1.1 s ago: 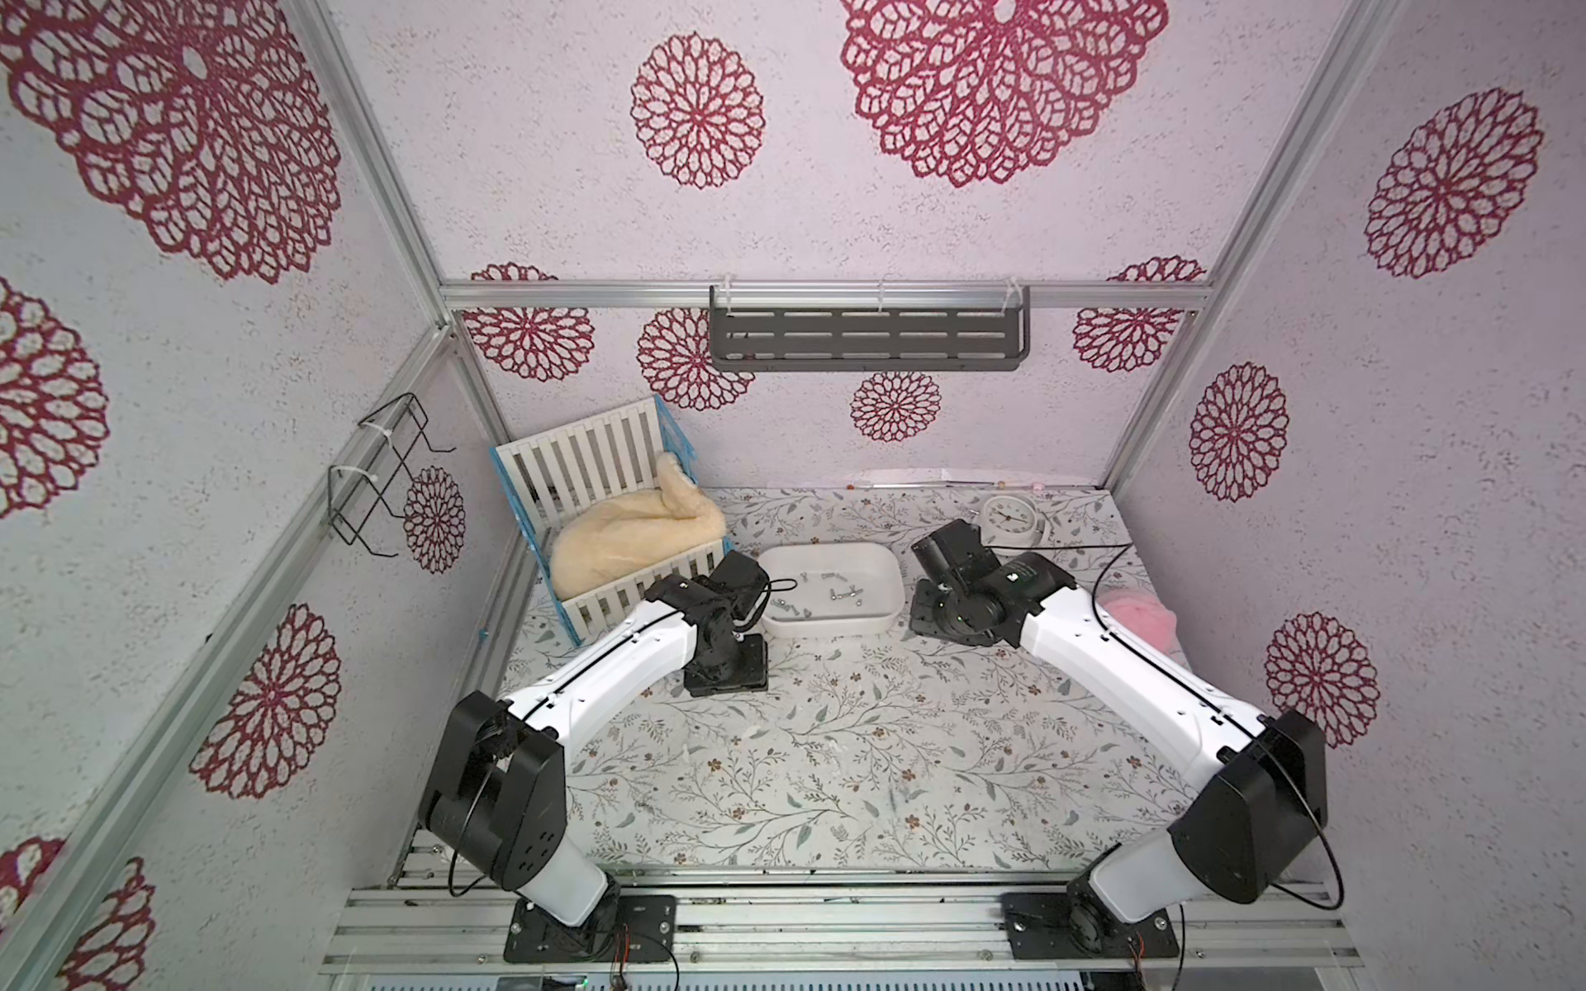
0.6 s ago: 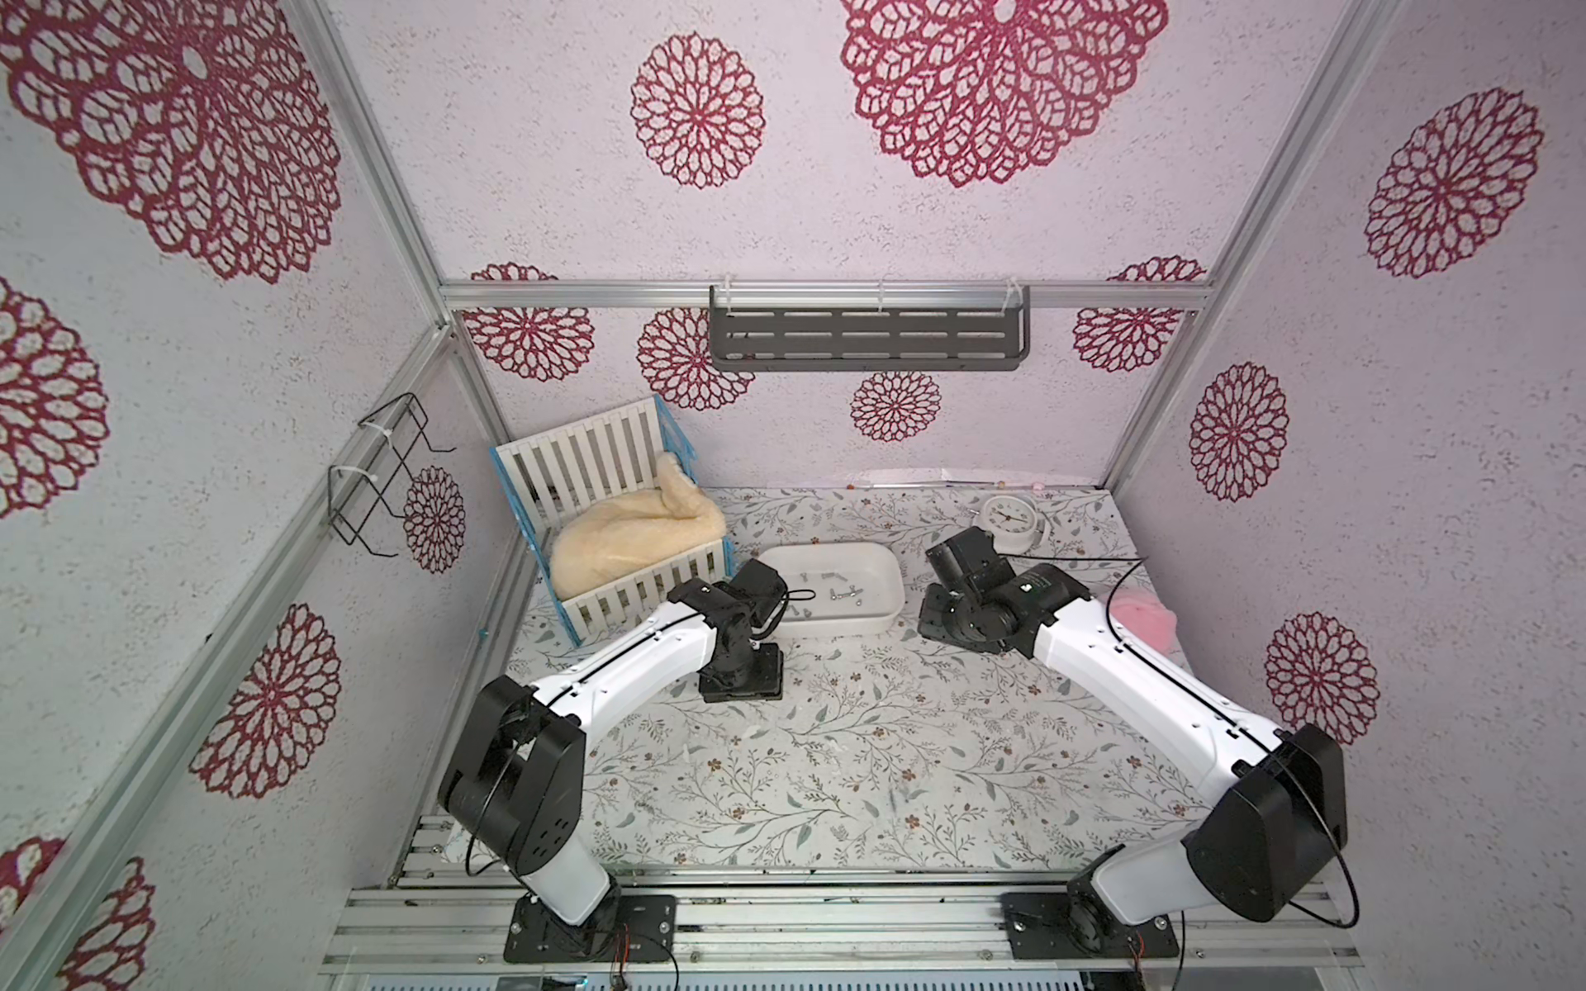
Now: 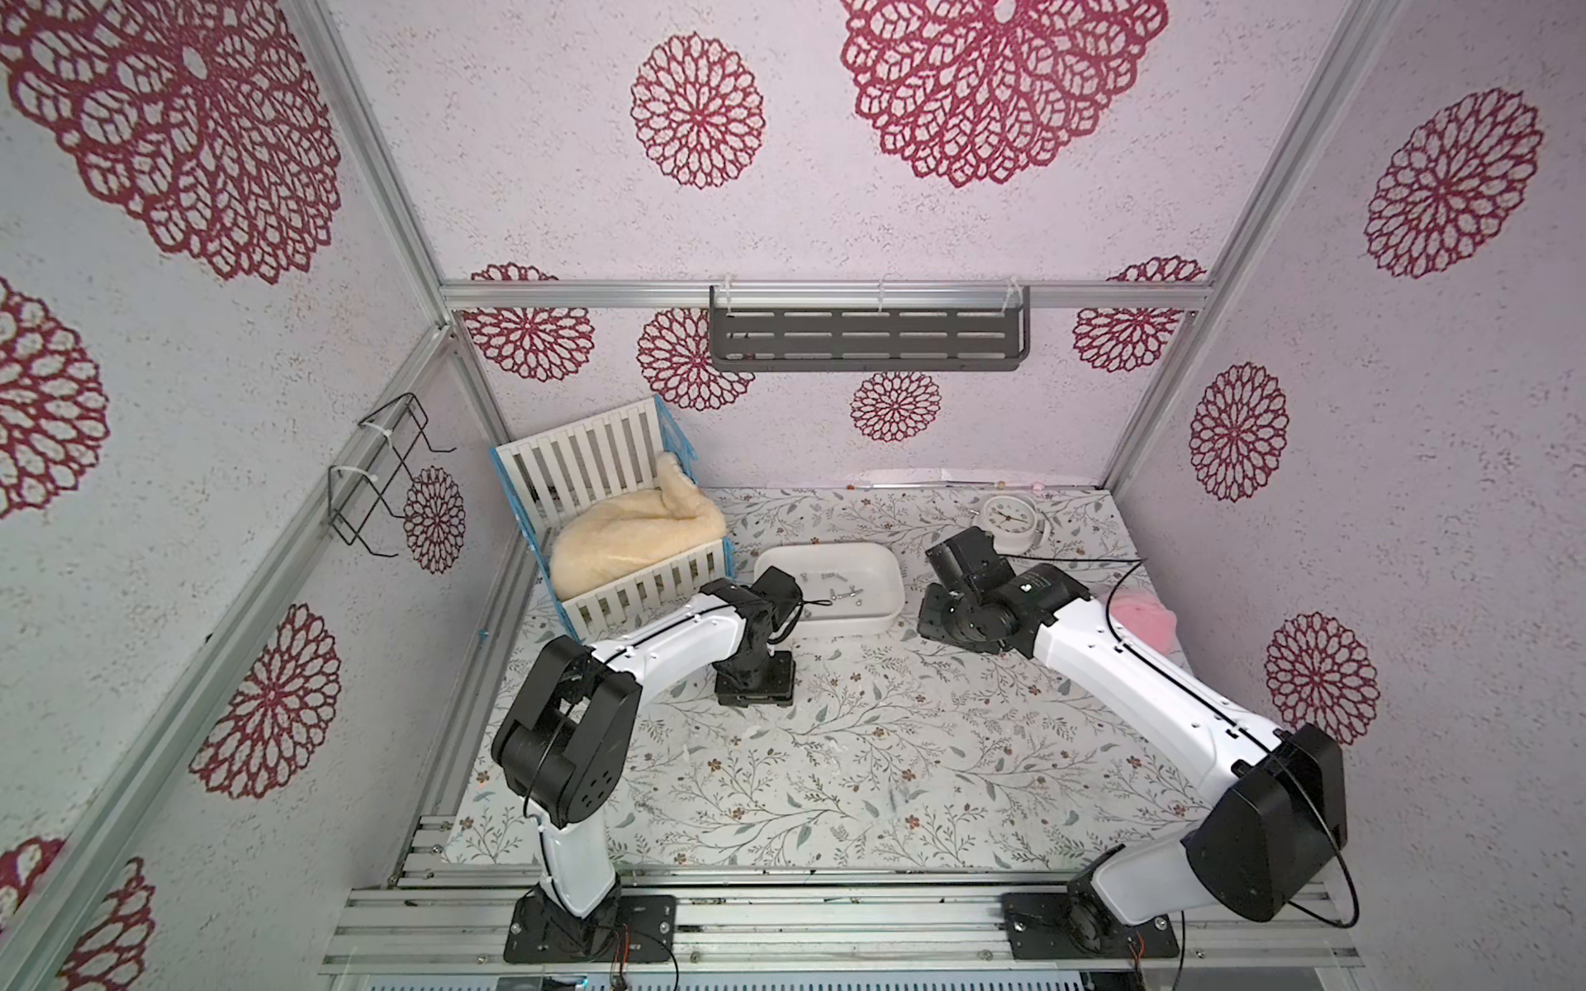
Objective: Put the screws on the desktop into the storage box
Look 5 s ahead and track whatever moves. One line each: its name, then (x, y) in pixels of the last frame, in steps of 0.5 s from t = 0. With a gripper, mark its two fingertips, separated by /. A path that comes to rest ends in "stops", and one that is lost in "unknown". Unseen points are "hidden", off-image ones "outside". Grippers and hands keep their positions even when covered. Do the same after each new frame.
left gripper: (748, 699)/(766, 699) (756, 699)/(771, 699) (758, 695)/(772, 695) (758, 694)/(773, 694) (760, 694)/(775, 694) (763, 695)/(777, 695) (766, 697)/(778, 697) (768, 700)/(777, 700) (767, 696)/(774, 696) (788, 625)/(796, 625) (790, 594)/(799, 594)

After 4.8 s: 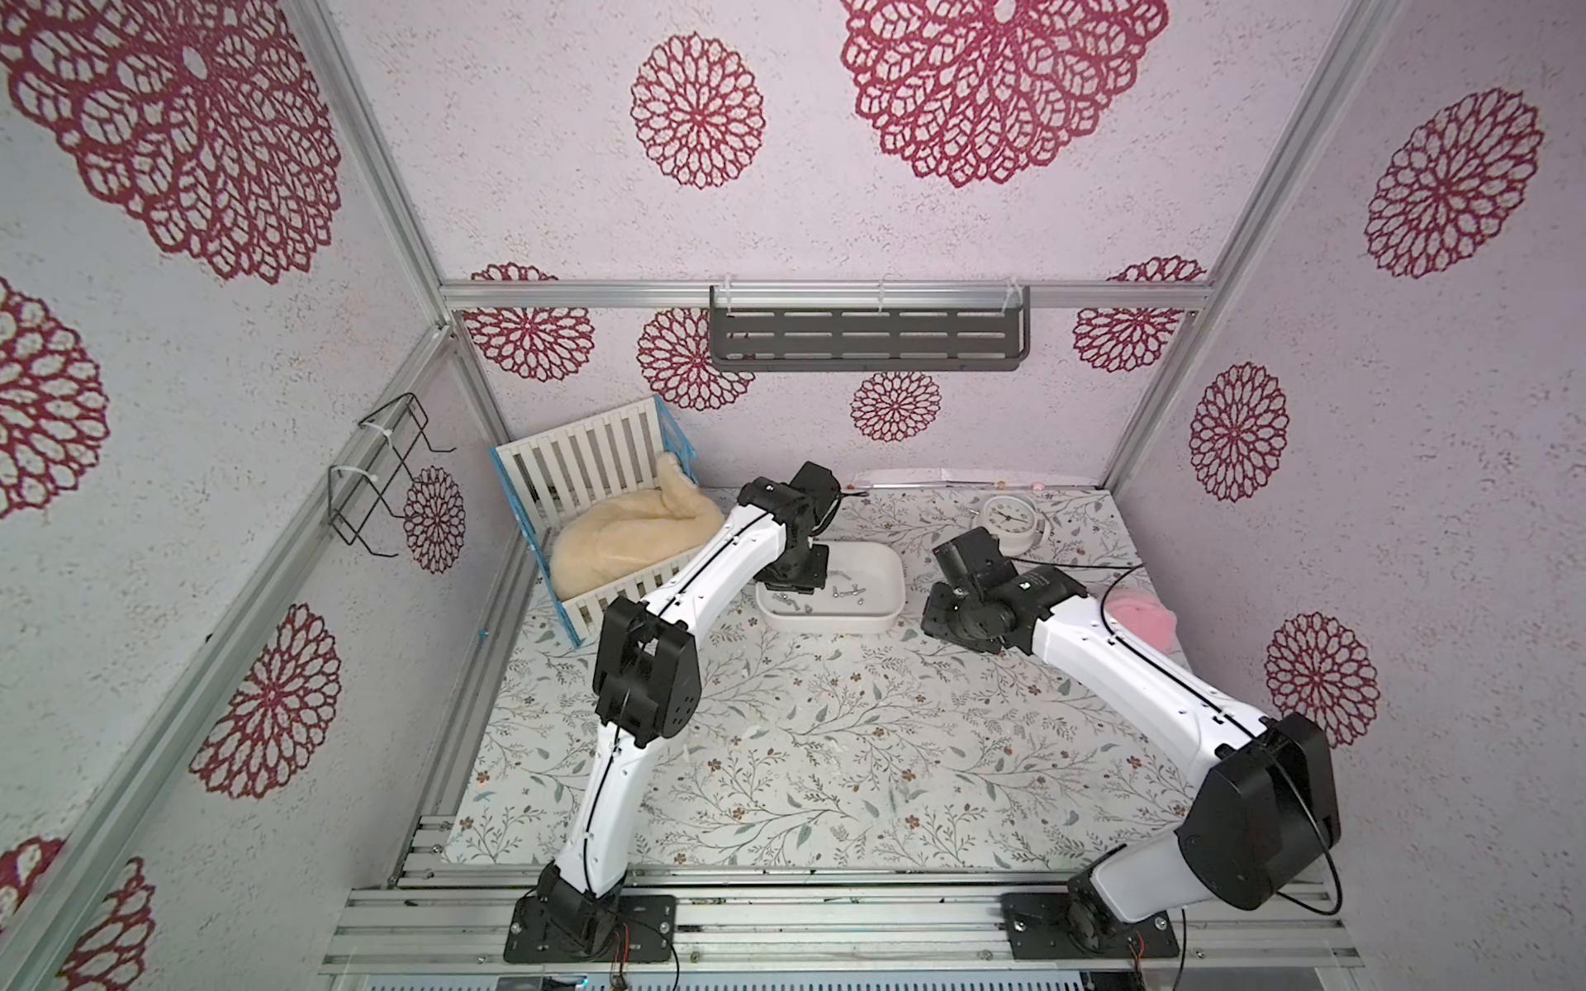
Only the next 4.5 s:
left gripper: (790, 592)/(798, 592) (788, 597)/(800, 597) (783, 592)/(800, 592) (726, 550)/(741, 545) (597, 624)/(626, 622) (527, 649)/(588, 623) (508, 658)/(583, 618) (518, 651)/(595, 614) stops
right gripper: (937, 632)/(949, 624) (937, 632)/(949, 624) (942, 629)/(954, 622) (957, 605)/(969, 592) (995, 610)/(1026, 608) (1007, 619)/(1057, 623) (1008, 609)/(1071, 617) stops

